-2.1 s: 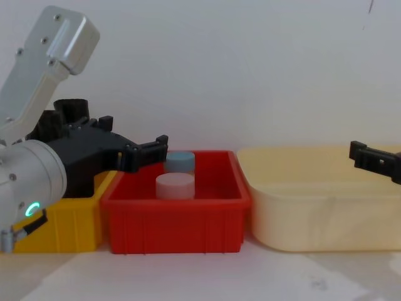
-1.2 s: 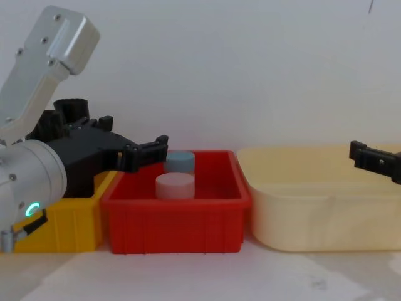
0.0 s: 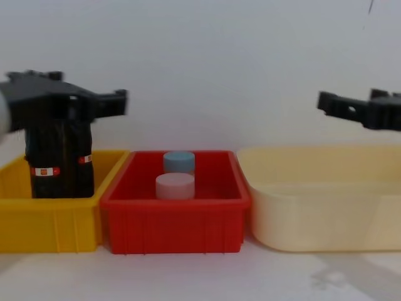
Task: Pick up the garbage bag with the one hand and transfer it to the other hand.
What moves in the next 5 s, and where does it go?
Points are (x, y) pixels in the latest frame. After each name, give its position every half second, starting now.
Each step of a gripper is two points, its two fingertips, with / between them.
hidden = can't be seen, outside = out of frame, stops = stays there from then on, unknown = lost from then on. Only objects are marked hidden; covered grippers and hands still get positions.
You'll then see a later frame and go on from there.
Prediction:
black garbage bag roll: (48, 169) (48, 169) (48, 169) (48, 169) (48, 169) (48, 169) (48, 169) (52, 168) (54, 168) stops
left gripper: (122, 102)/(57, 82) (43, 110)/(0, 106) (31, 124)/(0, 122) (48, 128)/(8, 125) (65, 132)/(17, 128) (81, 137)/(25, 131) (90, 138)/(35, 132) (89, 137)/(45, 133) (86, 137)/(50, 133) (83, 137)/(53, 134) (79, 137)/(56, 134)
right gripper: (321, 102)/(374, 98) (239, 76)/(286, 75) (180, 80)/(222, 80) (176, 90)/(217, 88) (171, 100)/(213, 97) (166, 109)/(209, 106) (159, 119)/(202, 114) (154, 134)/(195, 129) (152, 149)/(193, 142) (151, 164)/(191, 155) (150, 179)/(190, 168)

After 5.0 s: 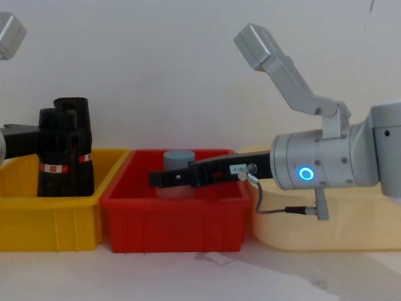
black garbage bag roll: (56, 168) (56, 168) (56, 168) (57, 162) (72, 119) (118, 52) (192, 30) (267, 35) (313, 46) (327, 51) (333, 54)
toothpick jar with pink lid: (176, 205) (176, 205) (176, 205) (177, 199) (183, 164) (216, 94) (287, 53) (364, 61) (398, 139) (400, 186) (400, 191)
left gripper: (79, 137)/(56, 134) (79, 137)/(56, 134) (78, 137)/(56, 134) (78, 131)/(57, 128) (94, 88)/(72, 85) (140, 18)/(118, 18) (214, 0)/(196, 1) (291, 3)/(275, 5) (337, 11)/(323, 14) (352, 17)/(338, 19) (358, 18)/(344, 21)
right gripper: (150, 179)/(190, 168) (152, 184)/(188, 173) (156, 184)/(181, 176) (158, 178)/(175, 173) (165, 141)/(182, 137) (200, 69)/(214, 67) (272, 28)/(282, 28) (349, 38)/(356, 39) (392, 70)/(394, 71) (394, 81)/(400, 82) (383, 78)/(397, 79)

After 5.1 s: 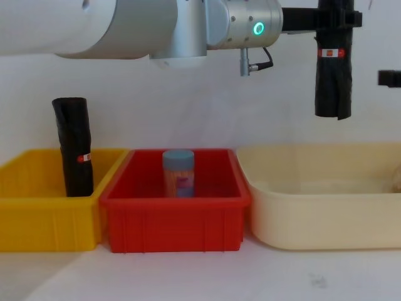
black garbage bag roll: (335, 54) (335, 55) (336, 55) (335, 55) (334, 55) (334, 55) (336, 56) (339, 57) (341, 58) (362, 67) (367, 123)
left gripper: (360, 19)/(345, 21) (361, 20)/(346, 22) (361, 20)/(347, 23) (361, 20)/(347, 23) (361, 20)/(347, 23) (361, 20)/(347, 23) (363, 20)/(347, 22) (368, 19)/(347, 22) (373, 18)/(348, 22) stops
right gripper: (380, 78)/(397, 78) (347, 70)/(368, 69) (326, 71)/(352, 69) (312, 74)/(340, 70) (305, 76)/(333, 71) (304, 76)/(326, 72) (308, 75)/(322, 73) (312, 76)/(325, 74) (315, 77)/(328, 75) (336, 84)/(348, 82) (341, 91)/(365, 87)

